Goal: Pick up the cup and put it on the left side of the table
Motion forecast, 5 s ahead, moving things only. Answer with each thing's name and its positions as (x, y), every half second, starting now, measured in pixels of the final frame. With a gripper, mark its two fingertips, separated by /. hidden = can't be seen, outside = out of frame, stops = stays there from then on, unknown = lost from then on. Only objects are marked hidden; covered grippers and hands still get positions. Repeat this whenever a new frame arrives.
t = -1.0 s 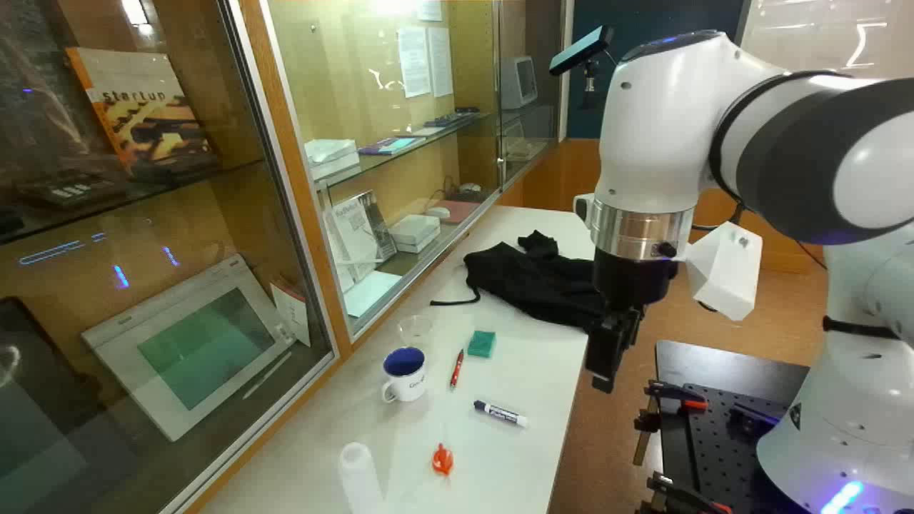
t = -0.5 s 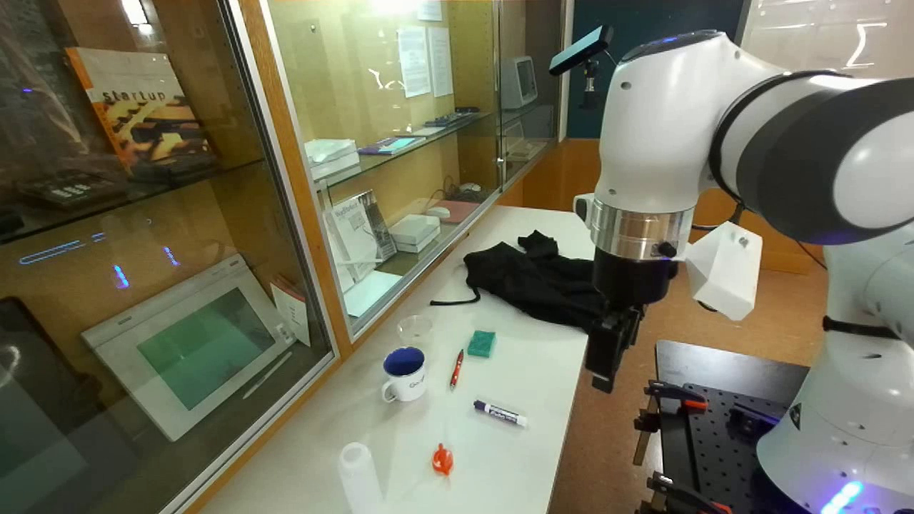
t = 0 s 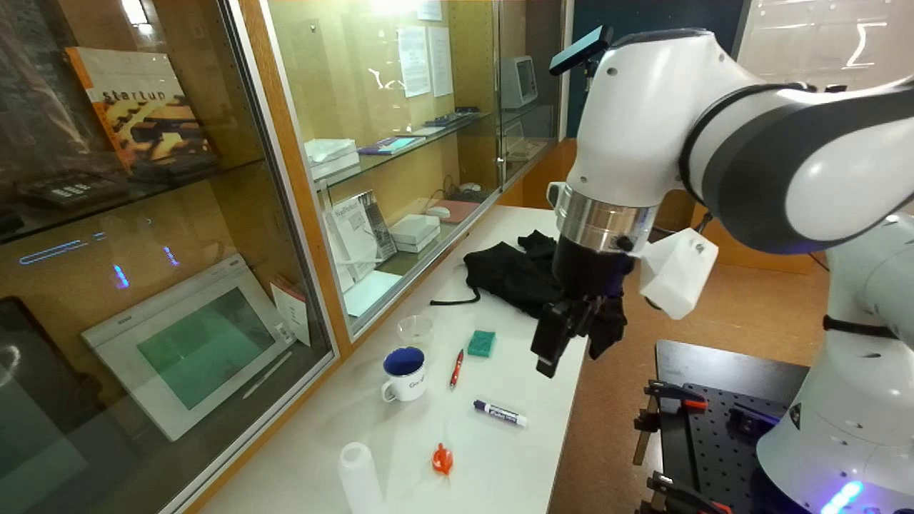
white mug with blue interior: (404, 374) (404, 374) (404, 374) (404, 374) (404, 374) (404, 374) (403, 375) (401, 375) (393, 373) (384, 381) (363, 404)
gripper: (574, 333)/(546, 370) (491, 315)/(453, 343) (458, 320)/(419, 347) (434, 316)/(389, 331) (399, 340)/(358, 354) (396, 358)/(358, 372) (396, 364)/(359, 375) (385, 370)/(368, 375) (375, 368)/(372, 369) (367, 376)/(364, 377) (342, 401)/(339, 403)

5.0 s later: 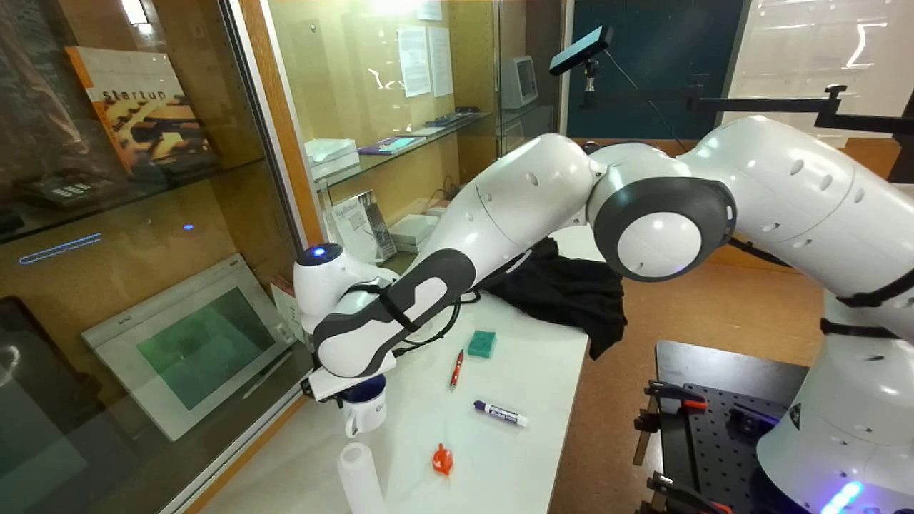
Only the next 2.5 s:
white mug with blue interior: (363, 404) (353, 430) (360, 434) (367, 439) stops
gripper: (342, 401)/(339, 403) (329, 436)/(325, 438) (336, 434)/(332, 436) (344, 440)/(341, 442) (351, 437)/(335, 447) (350, 409)/(308, 431)

